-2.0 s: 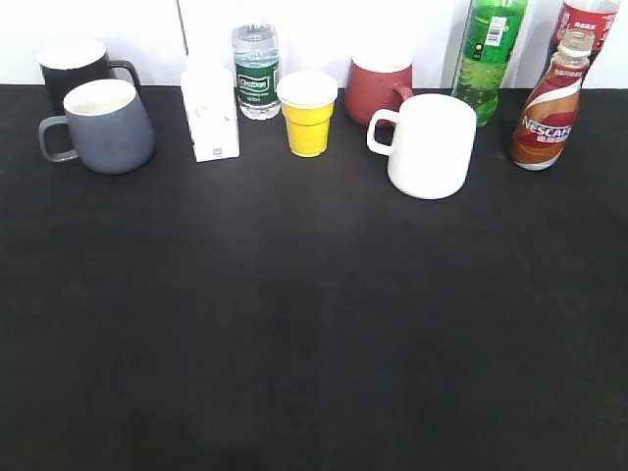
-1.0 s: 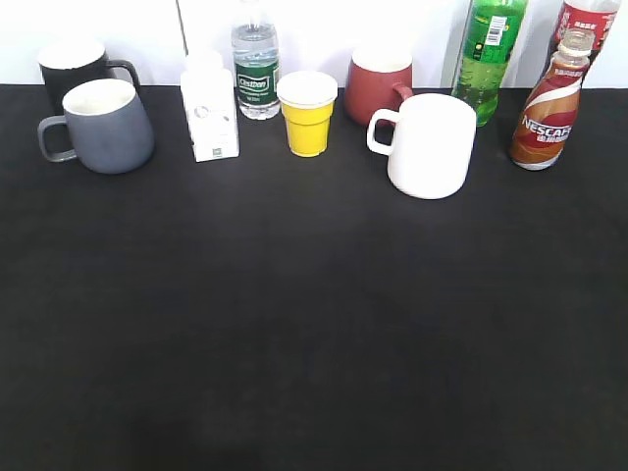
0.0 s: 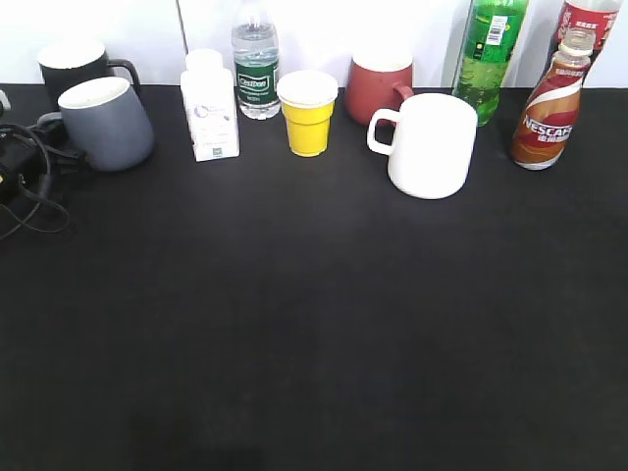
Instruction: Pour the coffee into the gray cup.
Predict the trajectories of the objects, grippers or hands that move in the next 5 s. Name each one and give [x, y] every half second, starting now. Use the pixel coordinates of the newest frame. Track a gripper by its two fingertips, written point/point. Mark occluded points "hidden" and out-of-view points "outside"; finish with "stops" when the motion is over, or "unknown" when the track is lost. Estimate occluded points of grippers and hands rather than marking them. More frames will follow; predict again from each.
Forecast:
gray mug: [102, 125] [84, 130] [152, 161] [172, 172] [172, 174] [172, 175] [186, 184] [203, 207] [219, 232] stops
Nescafe coffee bottle: [551, 104] [551, 104] [551, 104] [551, 104] [551, 104] [548, 101] [558, 46] [446, 66] [322, 92] [309, 88] [309, 84]
robot's left gripper: [61, 130]/[66, 130] [34, 110]/[39, 111] [140, 135]/[143, 137] [139, 134]/[143, 136] [140, 135]/[144, 137] [141, 135]/[144, 137] [152, 140]/[156, 142] [190, 158]/[193, 161] [199, 173]/[202, 177] [195, 169]/[198, 172] [194, 169]/[198, 172]
robot's right gripper: outside outside outside [529, 133]/[583, 132] [510, 121]/[556, 120] [507, 120]/[548, 118] [525, 34]/[576, 21] [299, 119]/[330, 65] [311, 108]/[321, 45] [308, 89]/[314, 26] [310, 82]/[315, 19]

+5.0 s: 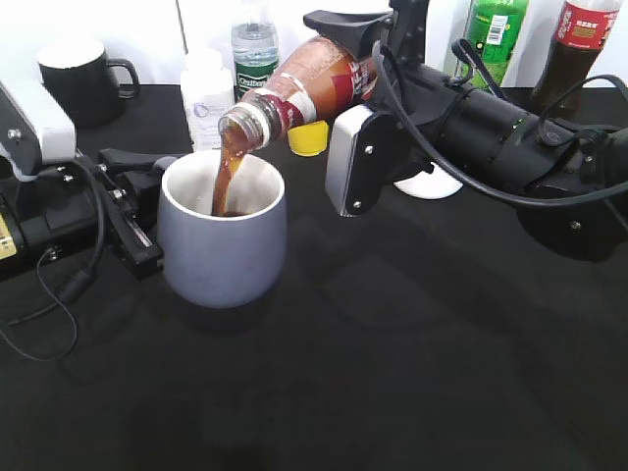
gray mug: [219, 228] [219, 229] [218, 226] [214, 203] [130, 139] [99, 130] [115, 129] stops
Nescafe coffee bottle: [309, 84] [309, 83] [308, 80] [318, 58] [344, 42] [353, 37] [356, 35] [383, 17] [545, 45] [548, 94] [544, 101]
robot's left gripper: [195, 169]/[198, 172] [194, 170]/[198, 173] [194, 169]/[198, 173] [188, 147]/[191, 150] [141, 115]/[145, 117] [44, 120]/[48, 120] [76, 109]/[84, 110] [20, 127]/[42, 130] [135, 112]/[157, 121] stops
robot's right gripper: [310, 82]/[315, 20] [310, 79]/[315, 17] [309, 78]/[316, 15] [301, 81]/[325, 16] [300, 55]/[346, 31] [300, 55]/[346, 32] [303, 52]/[350, 30] [316, 29]/[365, 10] [551, 28]/[600, 28] [509, 114]/[551, 114] [521, 143]/[572, 140]

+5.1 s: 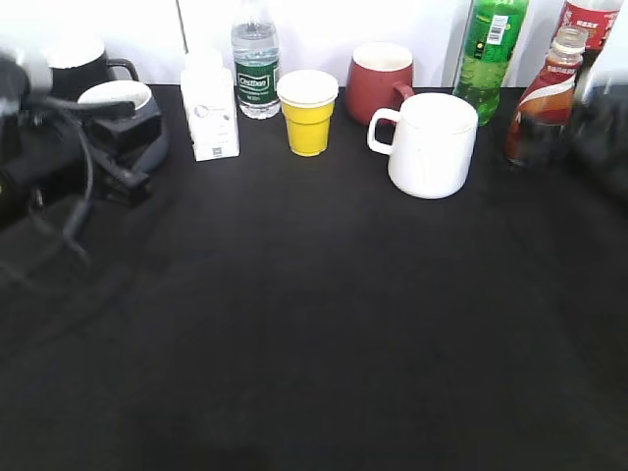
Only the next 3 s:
robot's left gripper: [131, 114]/[153, 124] [13, 300]/[57, 316] outside stops
robot's right gripper: [528, 123]/[581, 119] [577, 219]/outside outside stops

